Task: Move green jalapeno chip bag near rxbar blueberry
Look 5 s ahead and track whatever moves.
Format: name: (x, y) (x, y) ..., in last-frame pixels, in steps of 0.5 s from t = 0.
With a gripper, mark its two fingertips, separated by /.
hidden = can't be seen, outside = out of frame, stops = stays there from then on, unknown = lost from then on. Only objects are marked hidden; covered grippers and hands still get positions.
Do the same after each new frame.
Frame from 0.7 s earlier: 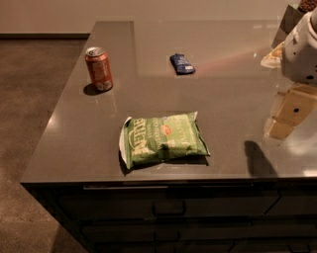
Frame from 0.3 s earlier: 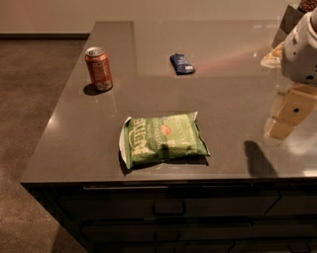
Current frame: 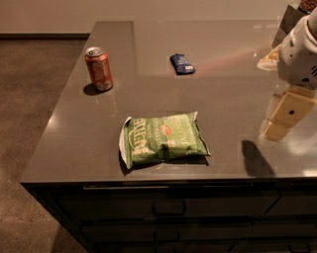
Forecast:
green jalapeno chip bag: (163, 139) (163, 139) (163, 139) (163, 139) (163, 135) (164, 129) (165, 122) (176, 97) (186, 84) (190, 76) (189, 77)
robot gripper: (266, 144)/(259, 66) (241, 157)/(234, 84) (213, 168)/(206, 98) (196, 172)/(187, 104) (189, 161)/(181, 108) (186, 143)/(182, 111) (184, 126)/(182, 113) (193, 100)/(192, 90) (199, 87)/(198, 78) (202, 81)/(201, 73) (198, 84)/(198, 68)

